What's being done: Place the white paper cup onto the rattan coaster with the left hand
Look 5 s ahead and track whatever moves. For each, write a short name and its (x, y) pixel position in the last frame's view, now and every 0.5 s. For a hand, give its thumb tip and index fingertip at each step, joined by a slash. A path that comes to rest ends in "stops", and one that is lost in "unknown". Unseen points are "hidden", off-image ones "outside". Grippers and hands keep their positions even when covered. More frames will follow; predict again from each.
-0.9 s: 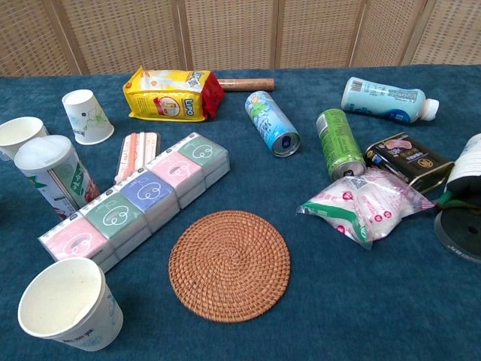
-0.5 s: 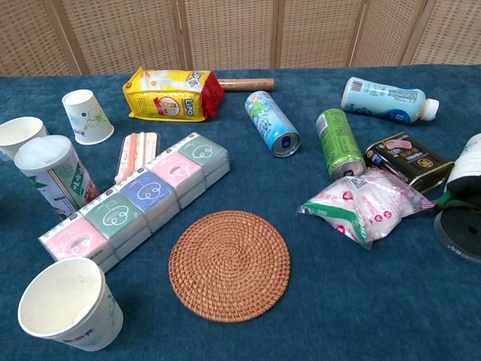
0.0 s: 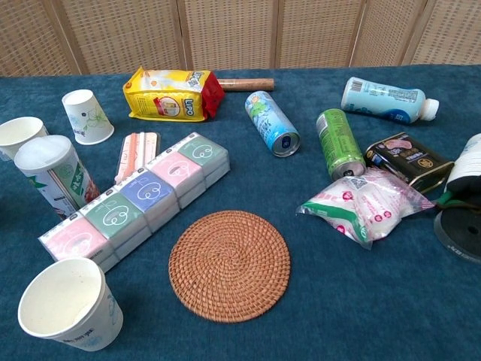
white paper cup: (29, 147) (29, 147) (29, 147) (29, 147) (29, 147) (29, 147) (29, 147) (26, 132) (50, 82) (99, 63) (166, 135)
five-fingered robot hand: outside outside outside (0, 149)/(18, 104) (9, 152)/(30, 108) (15, 157)/(40, 115) (17, 153)/(39, 123) (13, 133)/(34, 107) (29, 80)/(49, 50) (73, 60)/(102, 26) (142, 131)/(199, 103)

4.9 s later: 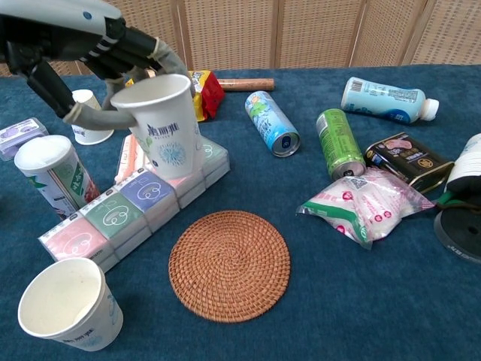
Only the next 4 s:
white paper cup: (160, 124) (190, 176) (209, 213) (223, 226) stops
five-fingered robot hand: (136, 120)/(193, 92) (168, 175)/(224, 145) (188, 214)/(242, 188) (203, 230)/(256, 206) (209, 233)/(265, 204) (206, 236)/(269, 197) (195, 211)/(256, 160) (183, 169)/(235, 111) outside

